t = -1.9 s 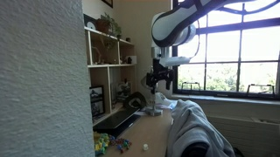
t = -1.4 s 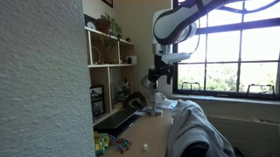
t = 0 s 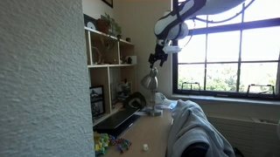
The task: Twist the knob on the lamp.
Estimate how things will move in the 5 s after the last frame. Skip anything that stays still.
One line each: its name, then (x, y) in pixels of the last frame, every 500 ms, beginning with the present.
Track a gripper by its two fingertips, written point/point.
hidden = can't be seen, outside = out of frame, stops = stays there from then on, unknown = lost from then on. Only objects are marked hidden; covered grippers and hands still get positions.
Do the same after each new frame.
gripper: (160, 66)/(151, 68) (159, 66)/(151, 68) (157, 68)/(151, 69) (155, 69)/(154, 70) (155, 69)/(154, 69) (155, 69)/(154, 69) (155, 68)/(154, 69) (155, 68)/(154, 68) (156, 68)/(155, 69) (158, 68)/(157, 69) (160, 68)/(159, 69)

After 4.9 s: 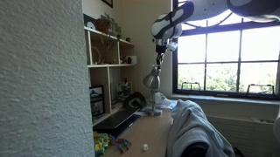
gripper: (159, 68)/(158, 69) (160, 68)/(160, 69) (160, 68)/(160, 69) (159, 68)/(159, 69) (158, 68)/(159, 68) (157, 68)/(158, 68) (157, 67)/(158, 68) (154, 66)/(155, 66) (155, 65)/(155, 65) stops

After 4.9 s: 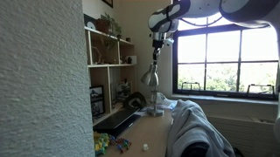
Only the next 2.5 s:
gripper: (155, 64)/(154, 64) (156, 64)/(155, 64) (155, 63)/(154, 64) (154, 62)/(153, 63) (156, 59)/(151, 60) (158, 56)/(150, 57)

